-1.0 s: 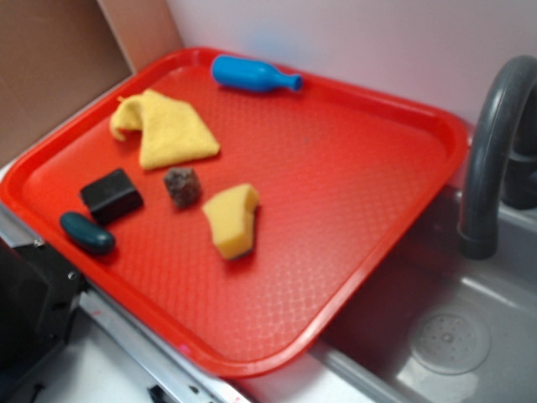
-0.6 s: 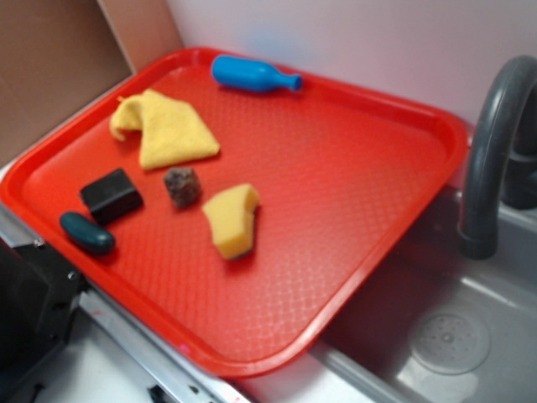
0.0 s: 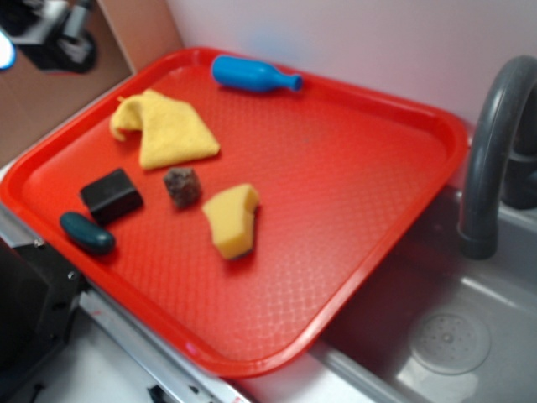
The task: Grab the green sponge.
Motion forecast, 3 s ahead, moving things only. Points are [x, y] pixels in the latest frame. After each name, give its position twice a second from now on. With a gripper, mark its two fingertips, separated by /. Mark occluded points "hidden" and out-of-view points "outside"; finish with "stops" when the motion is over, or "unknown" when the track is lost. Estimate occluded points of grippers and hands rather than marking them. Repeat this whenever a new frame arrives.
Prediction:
yellow sponge with green backing: [232, 221] [232, 221] [232, 221] [233, 222] [218, 211] [163, 161] [96, 82]
black robot gripper: [2, 72]/[47, 67] [101, 127]/[171, 115] [164, 194]/[228, 179] [200, 228]/[256, 217] [197, 221]/[242, 218] [149, 166]/[187, 170] [88, 91]/[127, 96]

